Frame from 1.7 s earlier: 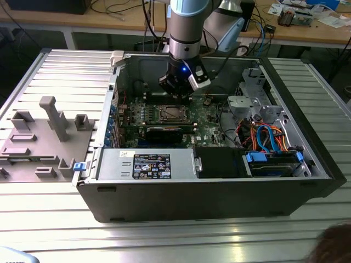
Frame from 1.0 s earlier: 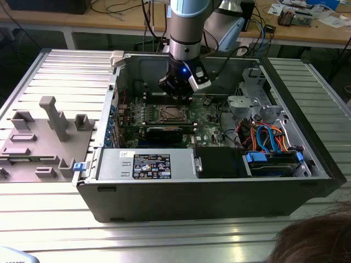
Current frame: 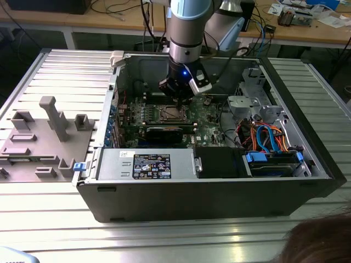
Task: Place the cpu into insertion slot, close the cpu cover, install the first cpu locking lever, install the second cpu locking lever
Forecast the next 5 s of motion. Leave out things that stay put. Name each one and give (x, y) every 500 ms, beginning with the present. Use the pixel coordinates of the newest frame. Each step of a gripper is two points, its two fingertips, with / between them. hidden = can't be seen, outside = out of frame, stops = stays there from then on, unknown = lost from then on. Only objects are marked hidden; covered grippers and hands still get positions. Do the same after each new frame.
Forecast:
gripper: (179, 106)/(179, 106) (179, 108)/(179, 108) (179, 107)/(179, 107) (180, 104)/(179, 104) (180, 102)/(180, 102) (180, 101)/(180, 101) (180, 101)/(180, 101) stops

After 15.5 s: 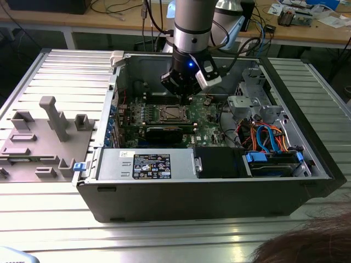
gripper: (183, 103)/(183, 103) (183, 104)/(183, 104) (183, 104)/(183, 104) (183, 104)/(183, 104) (183, 104)/(183, 104) (184, 105)/(183, 105) (183, 106)/(183, 106) (184, 108)/(183, 108) (183, 110)/(183, 110) stops

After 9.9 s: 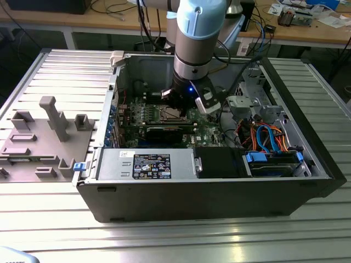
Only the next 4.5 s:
gripper: (183, 114)/(182, 114) (182, 115)/(181, 115) (179, 116)/(179, 116) (176, 117)/(176, 117) (174, 118)/(174, 118) (173, 119)/(173, 119) (172, 121)/(172, 121) (171, 122)/(171, 122) stops

